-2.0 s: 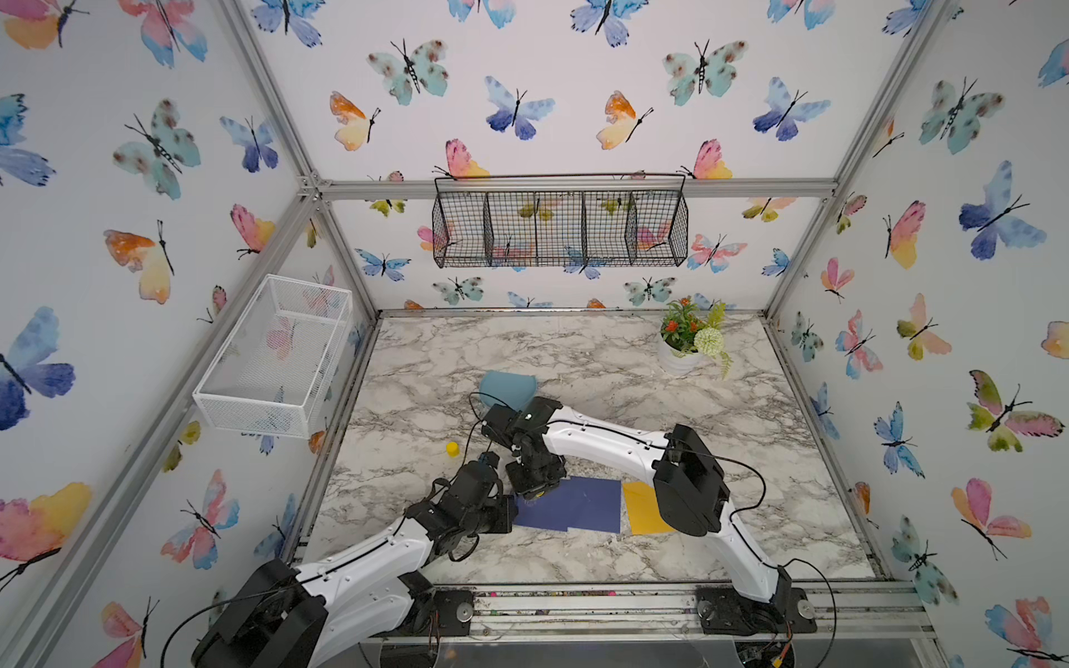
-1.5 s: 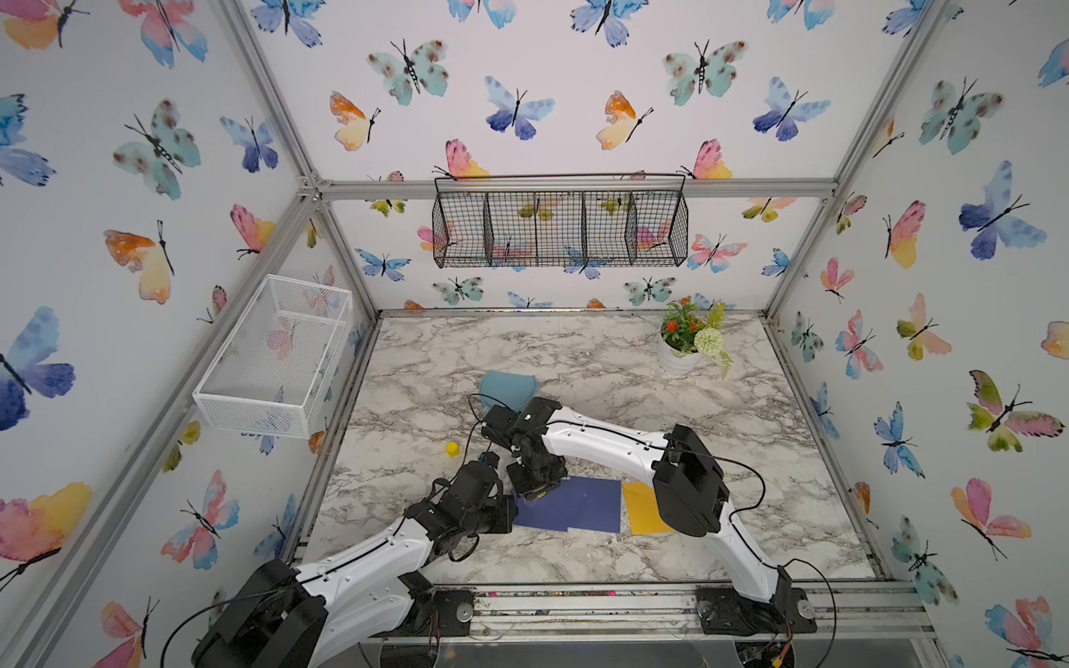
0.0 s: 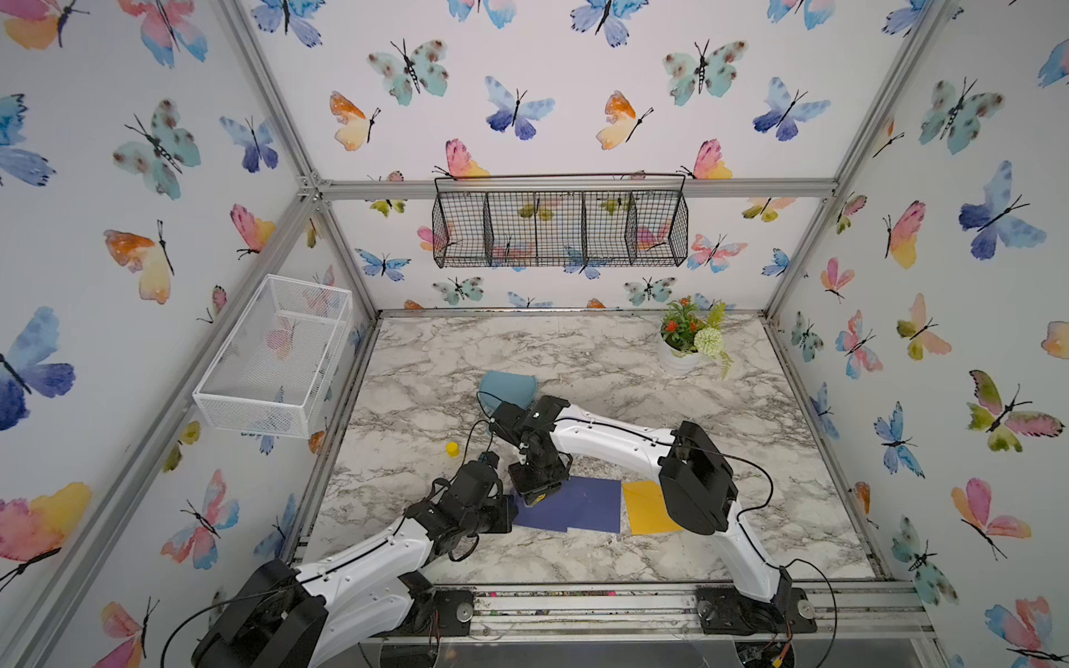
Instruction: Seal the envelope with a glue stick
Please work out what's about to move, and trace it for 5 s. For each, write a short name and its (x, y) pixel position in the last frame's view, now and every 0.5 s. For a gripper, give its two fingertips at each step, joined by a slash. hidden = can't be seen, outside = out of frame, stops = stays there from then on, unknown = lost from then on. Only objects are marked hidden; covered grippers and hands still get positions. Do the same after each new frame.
dark blue envelope: (540, 504) (540, 504) (540, 504) (540, 504) (538, 496) (535, 487) stops
robot's left gripper: (516, 511)/(516, 511) (516, 511)/(516, 511) (516, 511)/(517, 511) (516, 511)/(517, 511) (511, 505)/(512, 505) (502, 488)/(520, 488) (503, 466)/(513, 464) (505, 481)/(509, 480) (509, 479)/(510, 479) (516, 479)/(517, 479) (521, 482)/(524, 482)
robot's right gripper: (528, 503)/(539, 499) (530, 503)/(540, 498) (527, 505)/(538, 501) (528, 497)/(539, 492) (557, 440)/(568, 438) (594, 420)/(604, 419) (605, 403)/(615, 402) (606, 404)/(615, 403) stops

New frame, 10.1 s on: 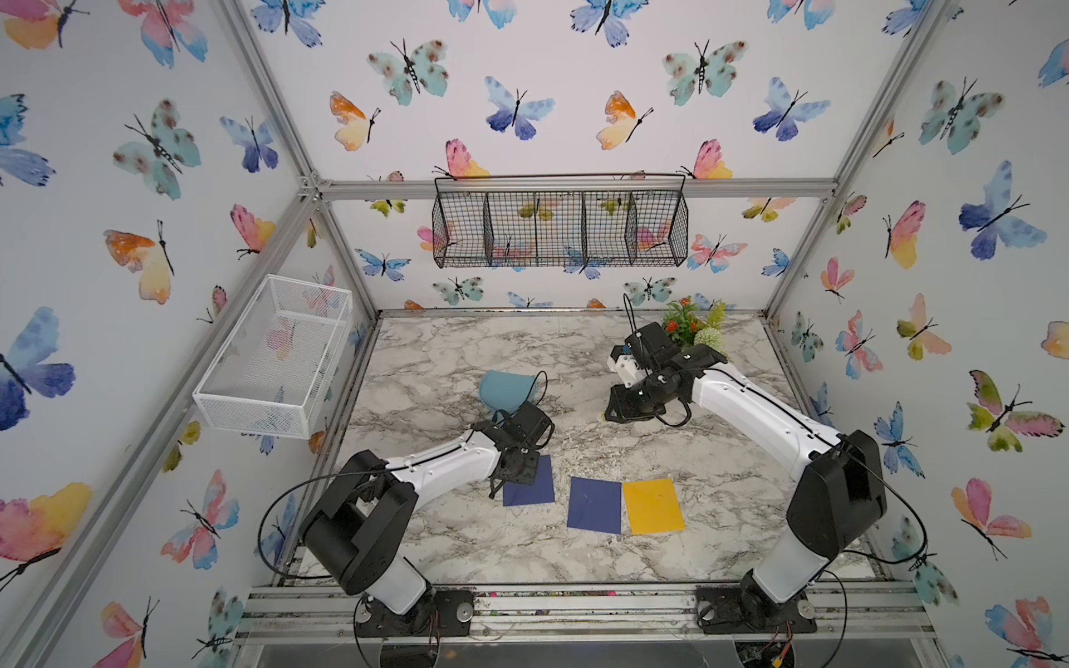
yellow glue stick: (611, 409) (611, 411) (607, 403) (589, 363) (576, 339) (563, 315) (560, 314) (563, 327) (565, 343) stops
robot's left gripper: (515, 469)/(521, 470) (511, 474)/(517, 475) (509, 471)/(517, 473) (530, 376)/(545, 378) (525, 317)/(542, 328) (549, 299)/(558, 319) (553, 302)/(558, 327) (561, 305)/(566, 336) (569, 320)/(569, 358) (573, 331)/(571, 367) (570, 338)/(569, 366)
robot's right gripper: (607, 417)/(617, 416) (608, 418)/(618, 417) (609, 417)/(618, 416) (583, 358)/(589, 359) (589, 307)/(586, 304) (561, 309)/(553, 304) (563, 322)/(551, 316) (565, 337)/(551, 329) (569, 358)/(552, 349) (568, 367)/(551, 358) (568, 368)/(551, 359)

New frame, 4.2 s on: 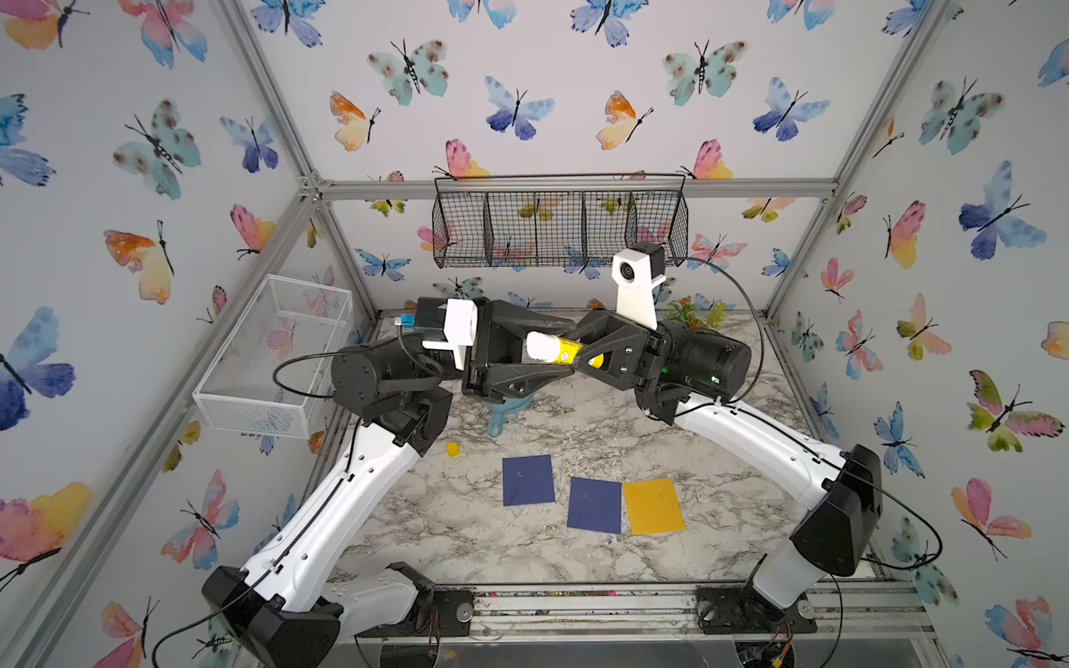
yellow glue stick: (565, 351) (562, 347) (560, 344) (558, 341) (542, 333) (533, 316) (534, 301) (536, 297) stops
robot's left gripper: (572, 324)/(570, 366) (571, 339)/(570, 367) (567, 336)/(568, 363) (559, 327)/(563, 350) (549, 322)/(553, 344) (527, 301)/(530, 317) (533, 286)/(534, 296) (533, 285)/(534, 295) (535, 282)/(536, 291) (541, 285)/(543, 290) (543, 287)/(546, 291)
robot's right gripper: (568, 364)/(552, 355) (568, 368)/(551, 360) (569, 372)/(546, 359) (556, 374)/(534, 356) (559, 365)/(546, 338) (594, 347)/(601, 305) (572, 327)/(583, 291) (565, 324)/(572, 296) (563, 317)/(568, 302) (560, 322)/(569, 312) (568, 329)/(586, 310)

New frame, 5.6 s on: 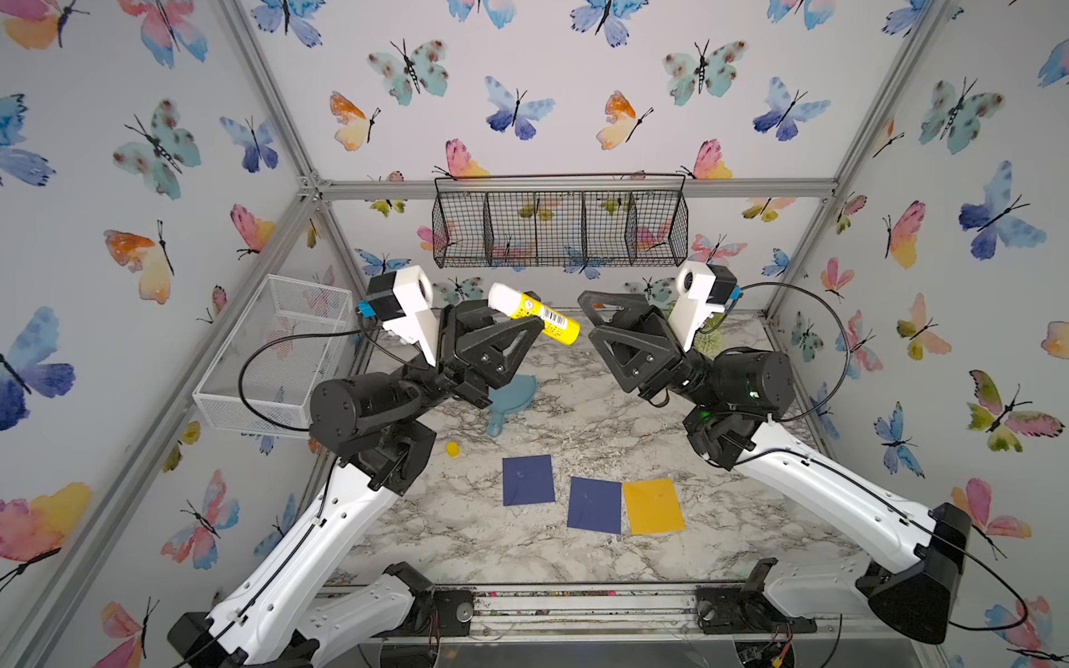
robot's left gripper: (533, 296)/(536, 313) (528, 297)/(532, 316) (532, 294)/(537, 313) (533, 287)/(538, 304) (540, 289)/(545, 299) (537, 282)/(542, 292) stops
robot's right gripper: (593, 331)/(582, 300) (579, 337)/(556, 318) (569, 332)/(553, 321) (569, 326)/(564, 313) (564, 331)/(576, 319) (590, 329)/(615, 298) (586, 330)/(576, 309) (580, 331)/(563, 318) (568, 322)/(558, 315) (565, 323)/(568, 306) (559, 339)/(571, 326)

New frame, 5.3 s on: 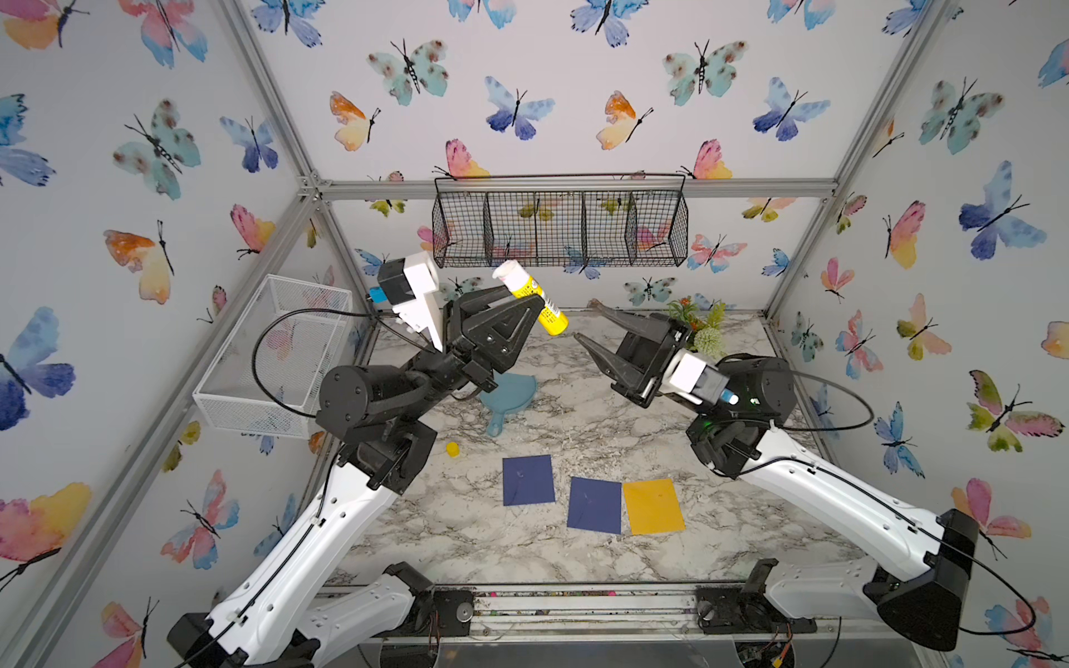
yellow glue stick: (531, 297) (529, 299) (521, 289) (522, 287) (523, 286) (524, 284) (528, 287) (541, 294) (563, 301) (573, 309) (578, 307)
robot's left gripper: (532, 281)/(536, 294) (529, 282)/(534, 295) (522, 274)/(528, 284) (521, 270)/(527, 278) (522, 269)/(529, 277) (522, 270)/(529, 277) (517, 293)/(534, 301) (501, 348)/(521, 350) (457, 406)/(478, 405) (440, 438)/(459, 438) (443, 447)/(460, 447)
robot's right gripper: (577, 336)/(592, 309) (577, 314)/(568, 289) (555, 304)/(536, 290) (543, 299)/(528, 290) (540, 298)/(525, 290) (537, 297)/(527, 292) (533, 299)/(533, 294) (533, 307)/(541, 300) (565, 314)/(576, 308) stops

